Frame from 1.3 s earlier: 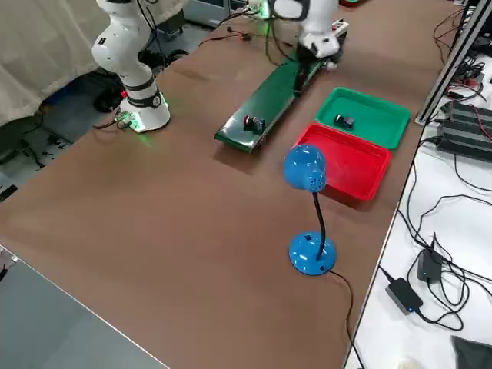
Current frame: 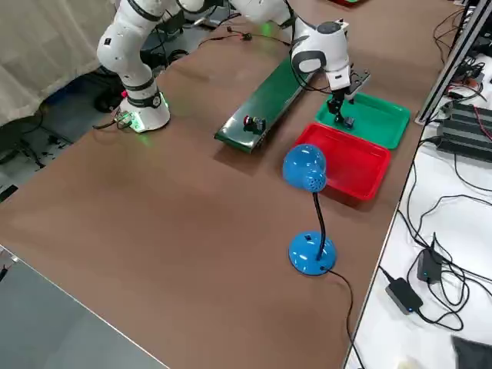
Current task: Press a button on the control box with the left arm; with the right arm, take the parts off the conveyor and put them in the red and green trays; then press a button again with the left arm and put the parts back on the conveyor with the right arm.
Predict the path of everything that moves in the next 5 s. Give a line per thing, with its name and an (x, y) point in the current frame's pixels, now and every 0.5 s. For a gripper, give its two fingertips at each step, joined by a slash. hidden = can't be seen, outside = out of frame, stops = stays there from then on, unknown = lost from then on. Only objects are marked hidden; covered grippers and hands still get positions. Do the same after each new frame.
black push-button part with green cap: (344, 121) (344, 121) (344, 121) (344, 121) (344, 120) (344, 119) (343, 110) (342, 98) (325, 79) (307, 61) (300, 56)
robot's right gripper: (340, 116)/(351, 104) (344, 124)/(355, 112) (347, 125)/(356, 113) (350, 123)/(355, 116) (350, 123)/(356, 116) (350, 122)/(355, 116) (349, 120)/(354, 114) (346, 103)/(351, 97) (333, 74)/(339, 69) (311, 58)/(316, 54) (301, 65)/(306, 61)

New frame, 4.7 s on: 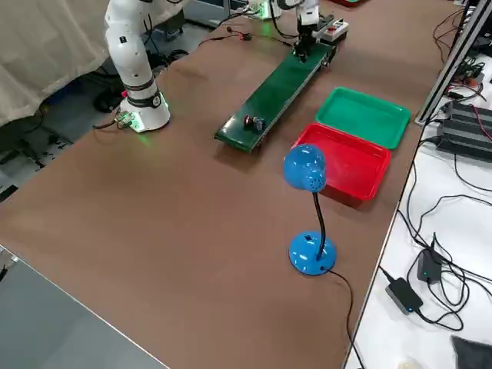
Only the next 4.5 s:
black push-button part with green cap: (301, 54) (299, 58) (298, 63) stops
robot's right gripper: (304, 60)/(309, 56) (302, 66)/(307, 62) (302, 67)/(307, 62) (301, 68)/(308, 62) (319, 64)/(332, 53) (346, 57)/(364, 46) (324, 49)/(346, 35) (297, 31)/(315, 14) (289, 26)/(308, 9) (286, 29)/(306, 10)

